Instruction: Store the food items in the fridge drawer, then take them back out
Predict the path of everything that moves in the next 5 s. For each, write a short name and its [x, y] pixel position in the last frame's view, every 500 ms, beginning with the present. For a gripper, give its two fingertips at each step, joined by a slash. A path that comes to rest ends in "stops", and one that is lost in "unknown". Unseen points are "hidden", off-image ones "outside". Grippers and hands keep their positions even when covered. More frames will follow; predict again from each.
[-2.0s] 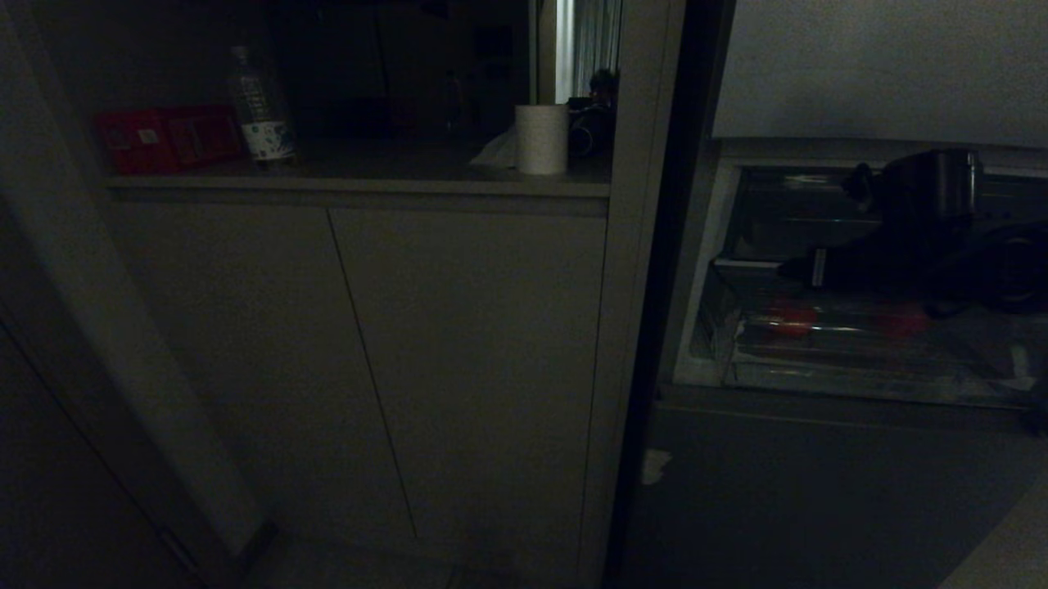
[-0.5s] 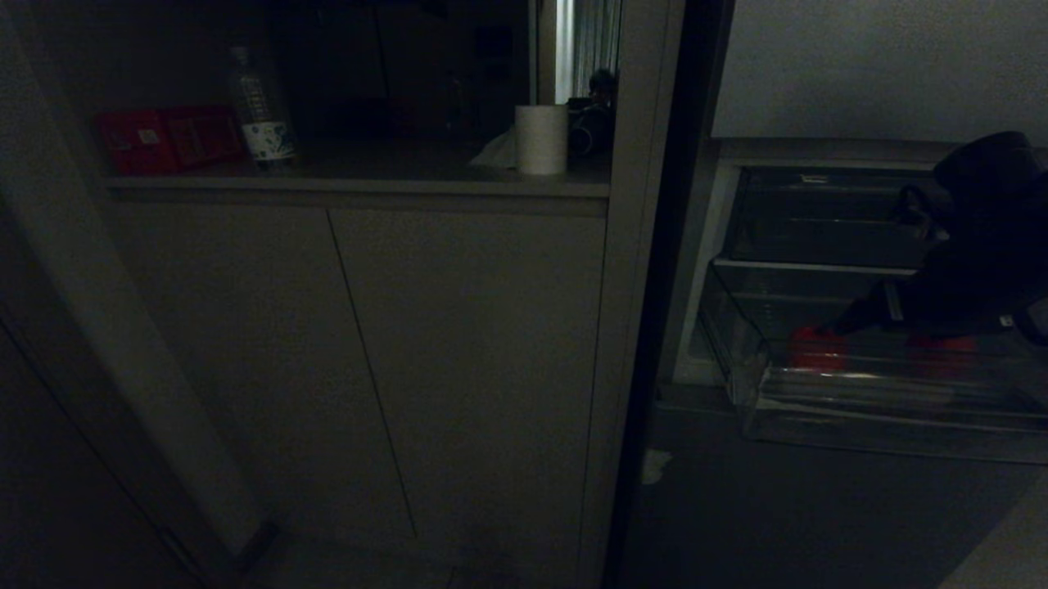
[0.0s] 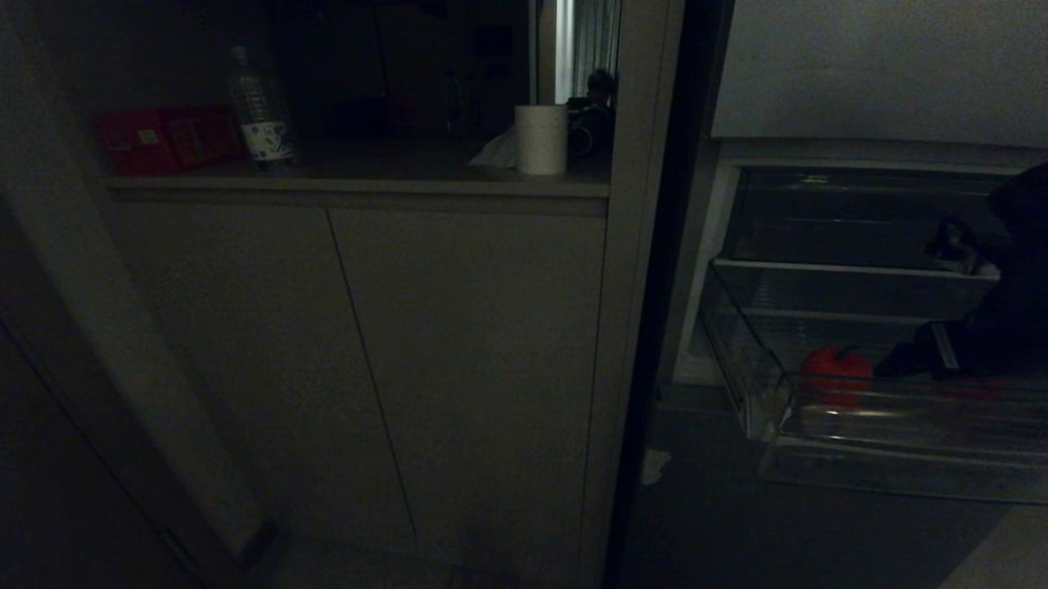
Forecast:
orange-red bell pepper: [837, 380] [837, 380] [837, 380] [837, 380] [837, 380] [837, 380] [837, 380] [837, 380] [837, 380] [839, 374] [882, 342]
robot's right gripper: [864, 371]/[965, 372] [918, 398]/[1035, 398] [920, 352]/[1034, 354] [859, 317]/[958, 322] [796, 325]/[882, 328] [788, 337]/[872, 341] [786, 348]/[868, 353] [785, 357]/[867, 364] [785, 365]/[861, 372] [797, 362]/[850, 367] [832, 324]/[892, 331]

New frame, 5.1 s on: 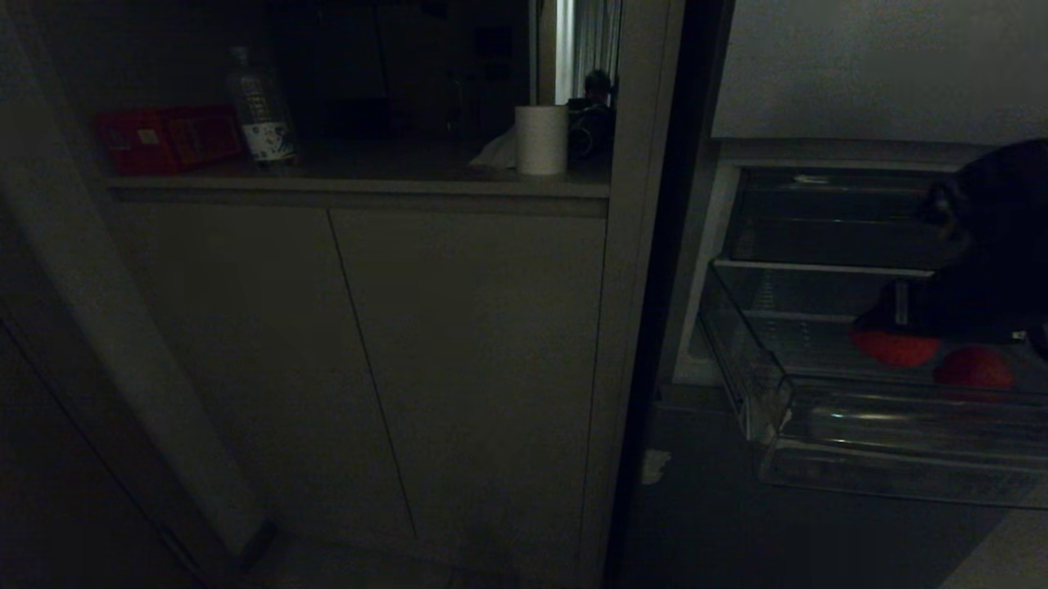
clear plastic fridge drawer: [920, 376] [920, 376] [920, 376] [920, 376] [896, 374] [751, 346] [621, 332] [578, 332] stops
round red fruit: [974, 376] [973, 376] [971, 376] [971, 376] [948, 368] [791, 329] [660, 304] [621, 299] stops
robot's right gripper: [851, 320]/[914, 328] [1002, 319]/outside outside outside outside outside outside outside outside outside outside

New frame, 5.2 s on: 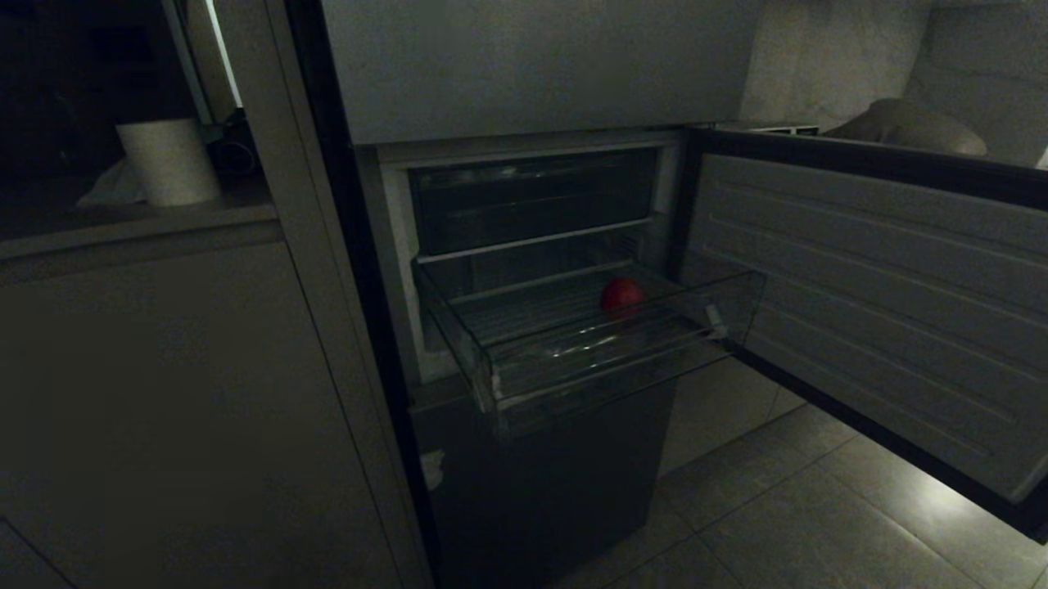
clear plastic fridge drawer: [578, 332] [578, 332] [578, 332] [578, 332] [578, 332] [578, 332] [578, 332] [578, 332] [578, 332] [581, 359] [581, 378]
round red fruit: [621, 299] [621, 299] [621, 299] [621, 299] [621, 299] [621, 299] [621, 299] [621, 299] [621, 299] [627, 316] [631, 327]

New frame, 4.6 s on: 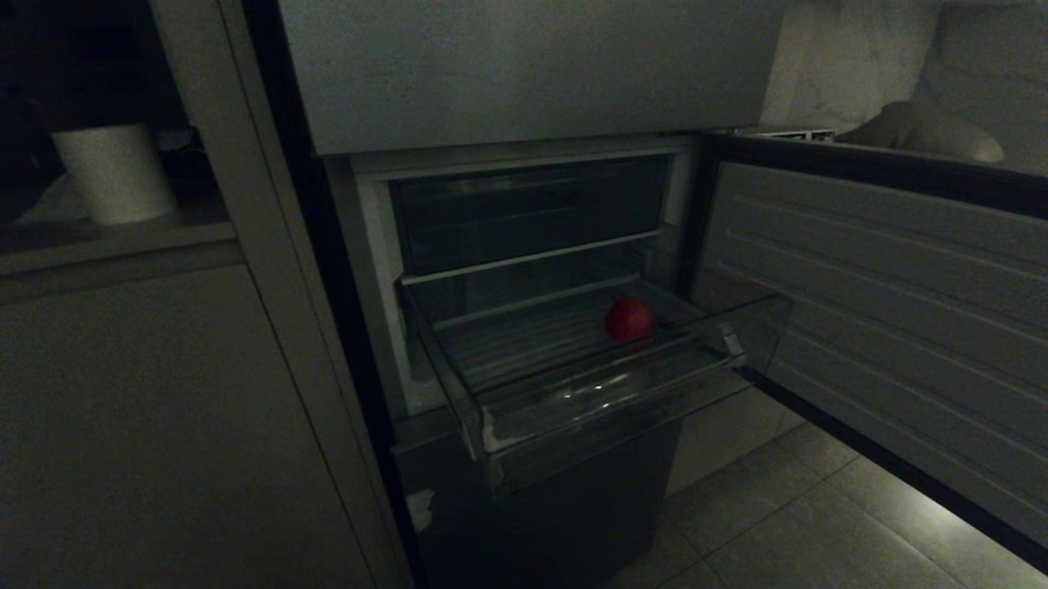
clear plastic fridge drawer: [581, 366] [581, 380] [580, 399] [580, 409] stops
round red fruit: [629, 321] [632, 328] [628, 351] [626, 363] stops
robot's right gripper: outside outside outside outside [1030, 439]/outside [782, 341]/[839, 340] [683, 333]/[743, 328] [640, 341]/[700, 333] [619, 331]/[678, 325] [616, 337]/[675, 336] [608, 342]/[669, 342]

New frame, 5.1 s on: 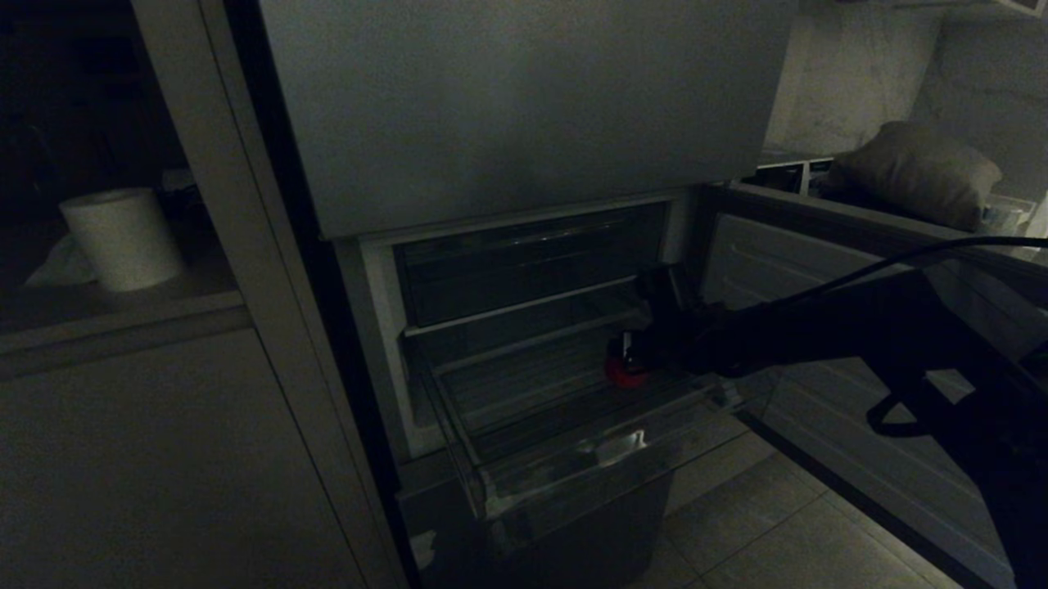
round red fruit: [626, 363] [626, 363] [626, 363] [630, 348] [636, 327] [677, 313] [741, 302] hidden hidden hidden hidden
robot's right gripper: [607, 344]/[667, 344] [602, 352]/[663, 355] [606, 355]/[660, 358] [617, 356]/[647, 357] [621, 318]/[652, 321] [644, 297]/[679, 300] [710, 299]/[754, 302] [1004, 180]/outside outside stops

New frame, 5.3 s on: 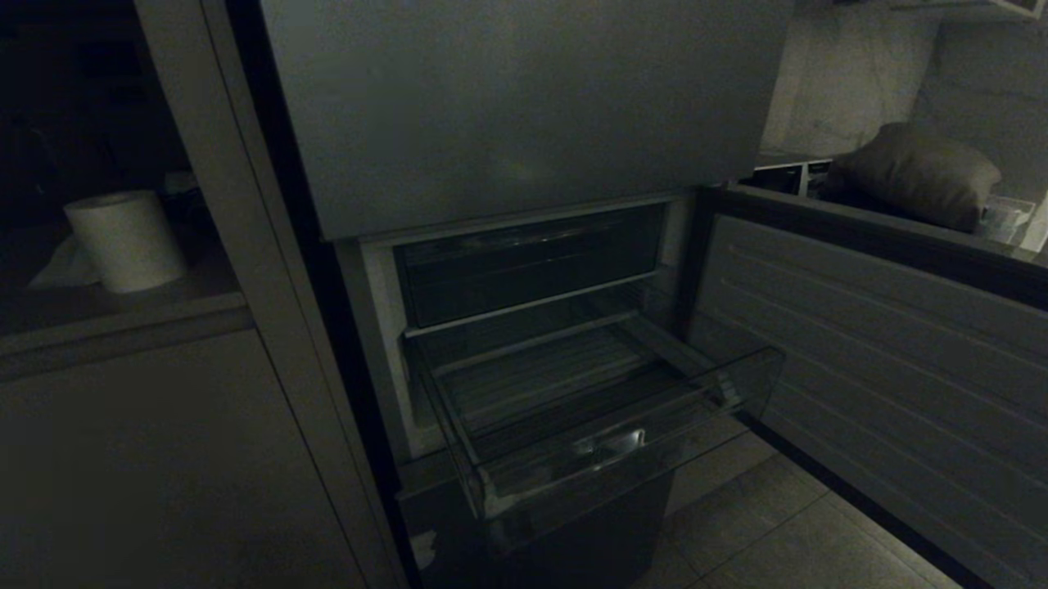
clear plastic fridge drawer: [580, 409] [580, 409] [580, 409] [580, 409] [580, 409] [580, 409] [580, 409] [580, 409] [561, 384] [534, 347] [530, 342]
robot's right gripper: outside outside outside [941, 236]/outside outside outside [881, 448]/[883, 448] [755, 502]/[757, 502] [637, 402]/[638, 402] [636, 349]/[637, 349] [872, 397]/[874, 397]

